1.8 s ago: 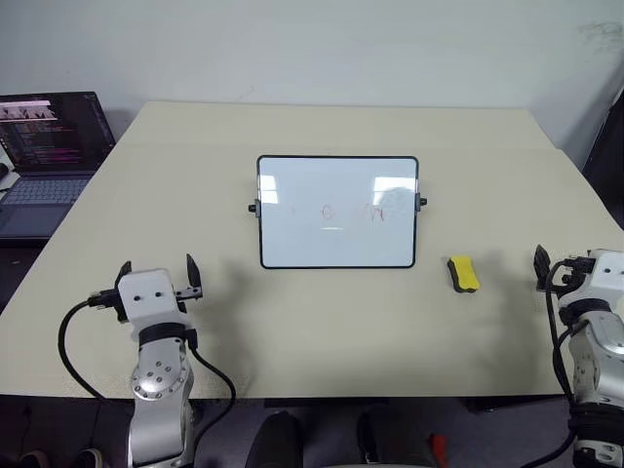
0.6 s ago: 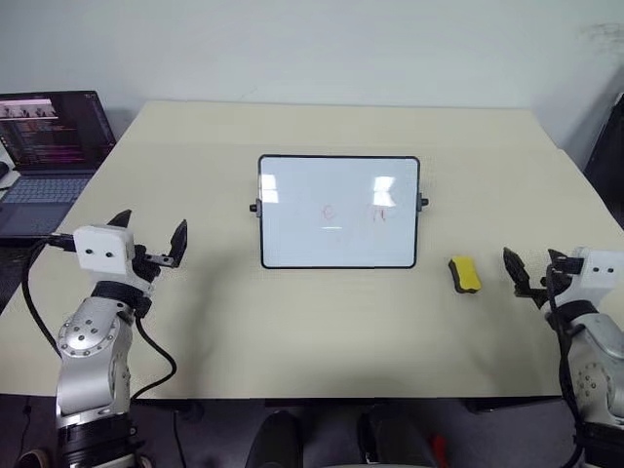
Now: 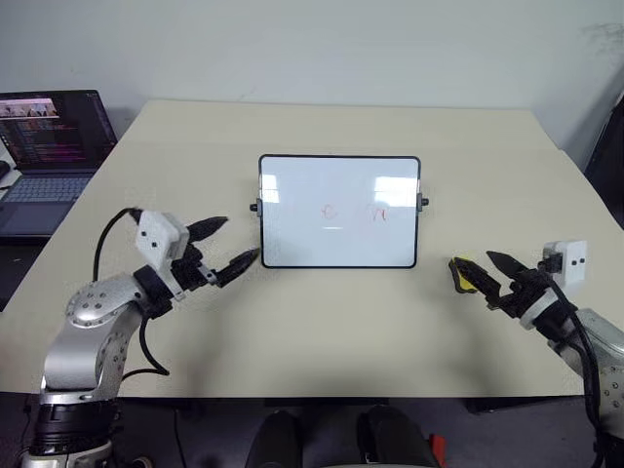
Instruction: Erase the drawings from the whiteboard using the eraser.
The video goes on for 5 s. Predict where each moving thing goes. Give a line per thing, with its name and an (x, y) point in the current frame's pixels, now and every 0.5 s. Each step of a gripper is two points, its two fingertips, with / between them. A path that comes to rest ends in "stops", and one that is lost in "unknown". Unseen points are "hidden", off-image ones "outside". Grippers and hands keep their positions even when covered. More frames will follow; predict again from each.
yellow and black eraser: (463, 274) (463, 274) (463, 274) (463, 273) (455, 268) (401, 235) (331, 213) (292, 205) (297, 216) hidden hidden
left gripper: (228, 218)/(260, 249) (276, 241)/(295, 283) (324, 263)/(330, 317) (319, 267)/(325, 320) (281, 248)/(304, 286) (242, 238)/(273, 271) (230, 237)/(262, 267) (230, 238)/(262, 266) (237, 237)/(268, 266) (244, 230)/(274, 263) (248, 226)/(278, 260)
right gripper: (453, 257)/(487, 252) (447, 261)/(482, 253) (440, 265)/(477, 255) (447, 263)/(473, 257) (439, 258)/(463, 252) (380, 232)/(403, 221) (313, 215)/(332, 200) (280, 211)/(294, 194) (290, 222)/(300, 203) (294, 215)/(303, 196) (297, 216)/(304, 197)

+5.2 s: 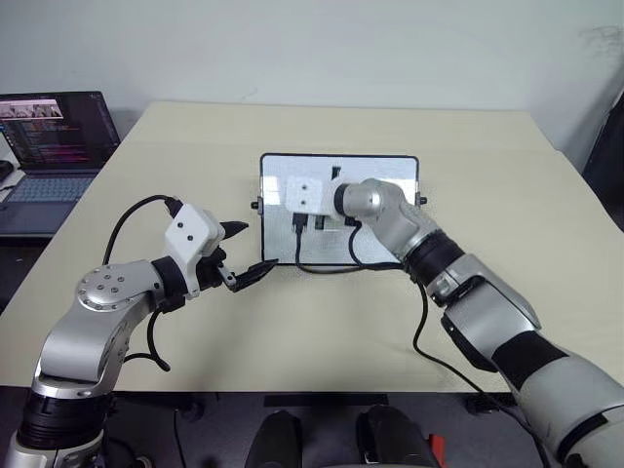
yellow and black eraser: hidden hidden (316, 195) (370, 233) (374, 242) (362, 237) (334, 229) (326, 220) (331, 214) (337, 206) (337, 206)
left gripper: (249, 225)/(279, 259) (249, 225)/(279, 259) (250, 219)/(280, 254) (253, 214)/(282, 251) (253, 214)/(283, 248) (254, 207)/(284, 241) (254, 209)/(283, 242) (258, 218)/(288, 250) (260, 221)/(290, 253) stops
right gripper: (297, 218)/(304, 199) (301, 236)/(307, 216) (297, 198)/(314, 180) (351, 235)/(369, 219) (355, 243)/(374, 229) (342, 238)/(361, 223) (317, 232)/(334, 215) (314, 224)/(329, 209) (322, 220)/(332, 203) (328, 213)/(339, 195) (328, 213)/(339, 195)

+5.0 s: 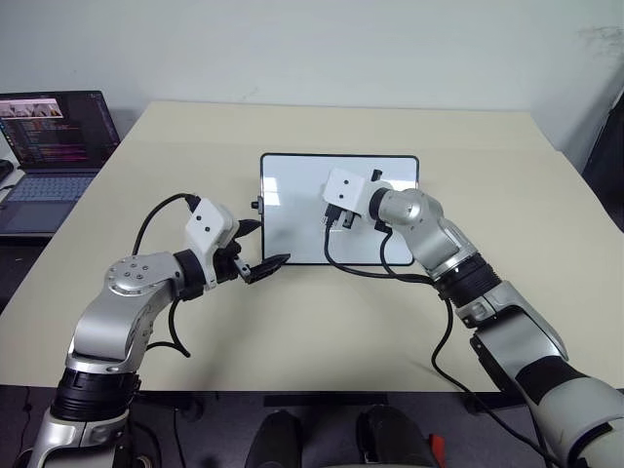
yellow and black eraser: (337, 206) (339, 227) (341, 231) (344, 230) (366, 207) (410, 245) (403, 238) (385, 209) (366, 233) (363, 237) (376, 233)
left gripper: (262, 223)/(291, 254) (263, 224)/(291, 256) (265, 226)/(293, 259) (266, 227)/(293, 259) (270, 226)/(297, 259) (288, 224)/(311, 261) (293, 223)/(314, 262) (293, 225)/(314, 263) (296, 227)/(316, 265) stops
right gripper: (328, 213)/(339, 195) (331, 235)/(340, 217) (333, 239)/(342, 221) (335, 238)/(344, 220) (347, 210)/(364, 193) (390, 246)/(409, 231) (386, 238)/(405, 226) (371, 210)/(389, 198) (353, 236)/(369, 222) (351, 241)/(367, 226) (365, 237)/(380, 222)

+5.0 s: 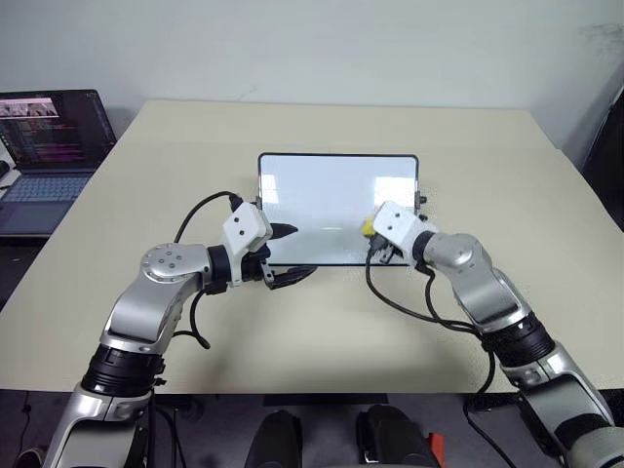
yellow and black eraser: (376, 233) (386, 207) (386, 222) (383, 232) (368, 240) (363, 238) (364, 233) (397, 235) (455, 261) (462, 271) (465, 272)
left gripper: (298, 229)/(318, 266) (300, 230)/(321, 266) (300, 230)/(321, 266) (300, 229)/(321, 266) (298, 228)/(318, 266) (296, 230)/(315, 267) (298, 229)/(317, 267) (321, 227)/(336, 268) (369, 253)/(373, 302) (400, 254)/(403, 304) (392, 256)/(394, 304)
right gripper: (365, 237)/(380, 222) (374, 210)/(390, 196) (374, 226)/(390, 212) (371, 236)/(387, 221) (357, 245)/(371, 229) (353, 244)/(365, 227) (353, 238)/(366, 222) (382, 235)/(401, 223) (439, 253)/(462, 245) (449, 262)/(471, 255) (452, 257)/(482, 254)

